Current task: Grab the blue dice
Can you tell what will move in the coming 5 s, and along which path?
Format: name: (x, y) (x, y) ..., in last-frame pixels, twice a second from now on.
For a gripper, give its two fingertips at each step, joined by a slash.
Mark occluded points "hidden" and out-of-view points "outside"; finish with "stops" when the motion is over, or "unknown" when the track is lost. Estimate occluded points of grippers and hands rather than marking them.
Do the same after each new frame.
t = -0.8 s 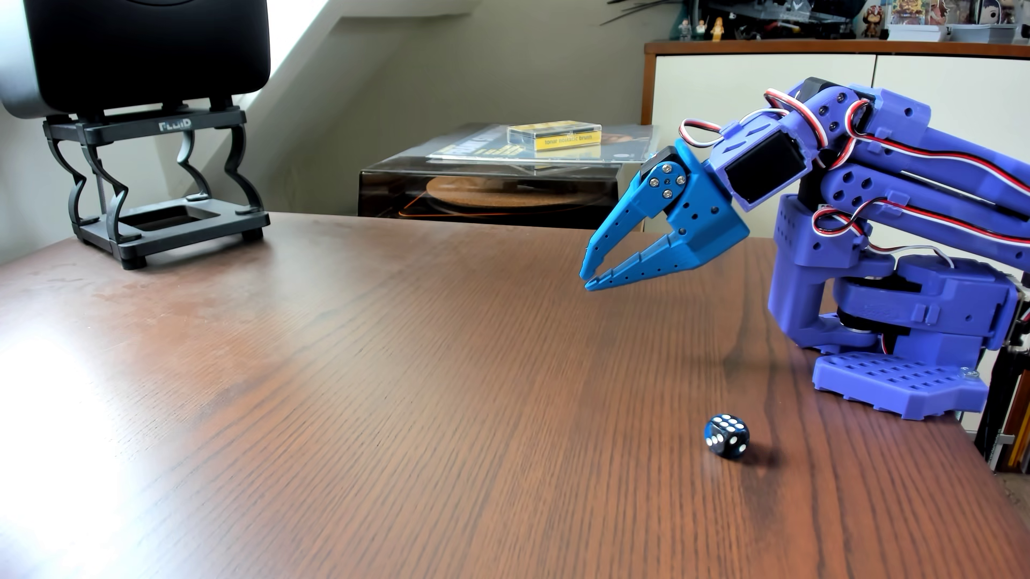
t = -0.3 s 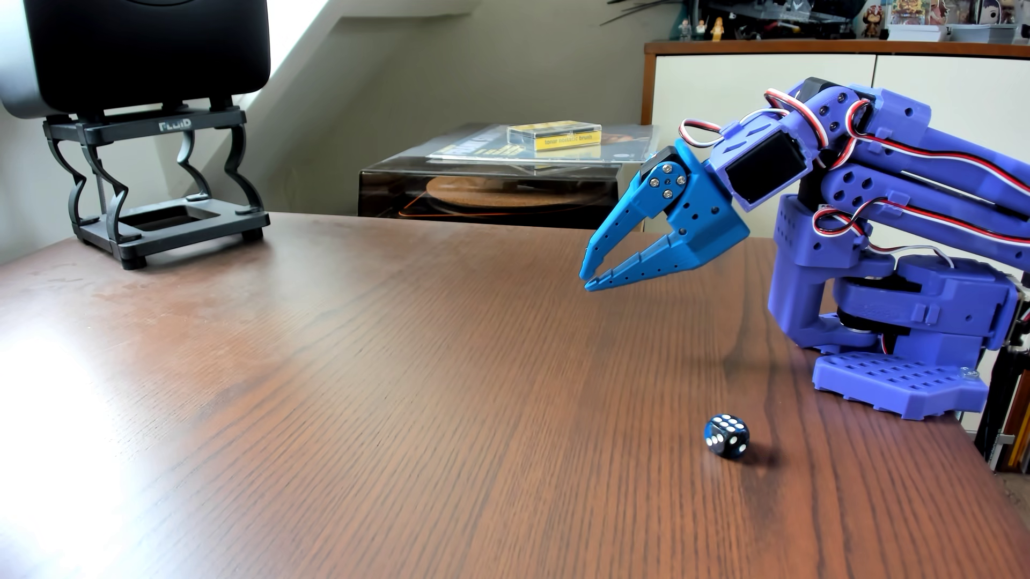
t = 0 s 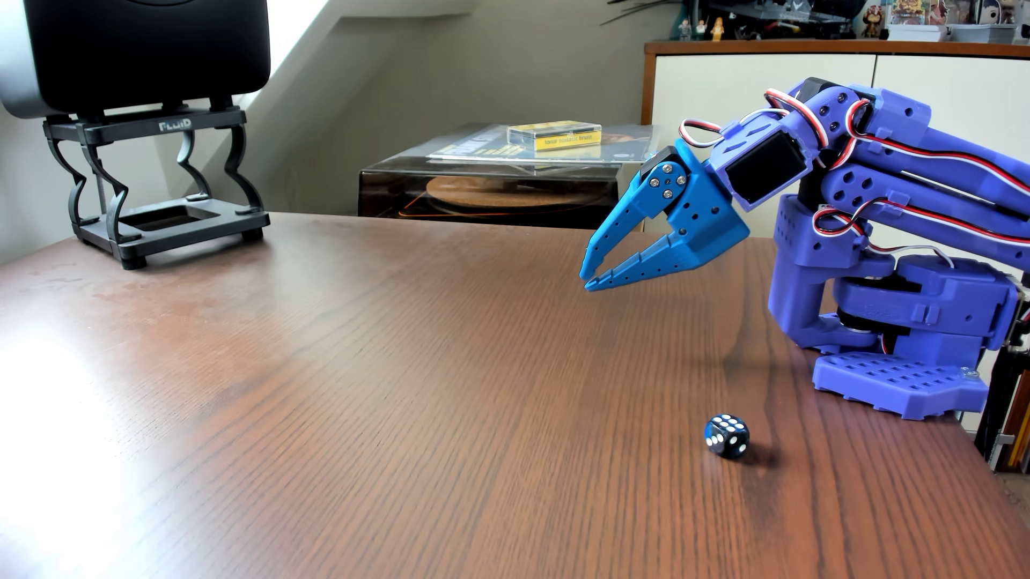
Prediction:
blue robot gripper: (583, 277)/(587, 288) (583, 277)/(587, 288) (603, 209)/(607, 220) (711, 312)/(715, 307) (776, 359)/(761, 347) (790, 391)/(755, 354) (803, 426)/(749, 367) (803, 486)/(742, 420) (776, 475)/(723, 410) (759, 483)/(710, 419) (731, 455)/(707, 420)

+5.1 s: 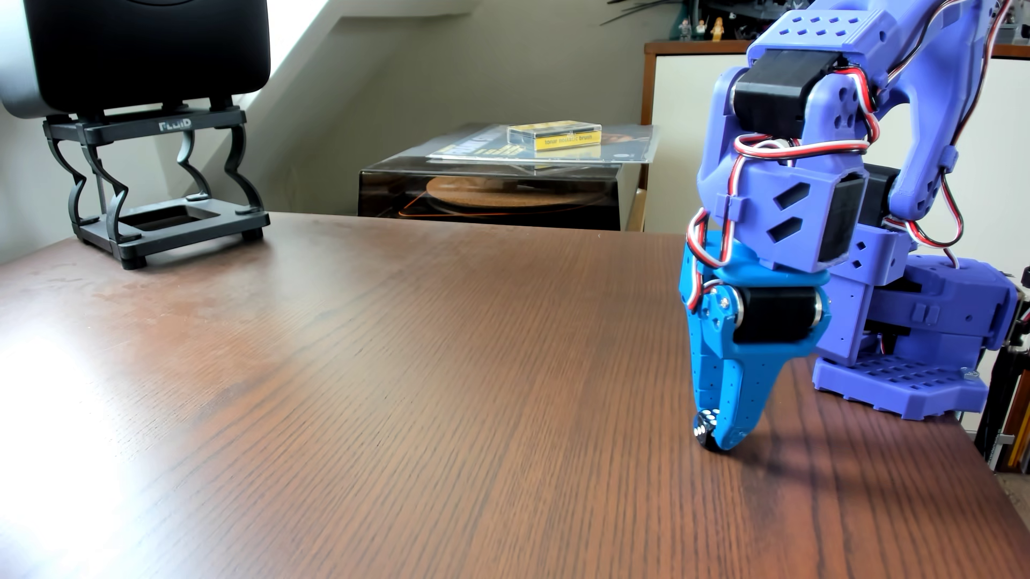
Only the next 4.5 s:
blue dice with white pips: (716, 429) (583, 253) (511, 148) (523, 108) (526, 42) (496, 178) hidden hidden hidden hidden
blue robot gripper: (724, 447)/(706, 420) (573, 256)/(592, 252) (494, 138)/(524, 158) (514, 90)/(528, 128) (520, 22)/(530, 64) (515, 11)/(530, 73) (513, 14)/(532, 85) (523, 68)/(539, 123) (540, 147)/(551, 182) (557, 225)/(562, 240)

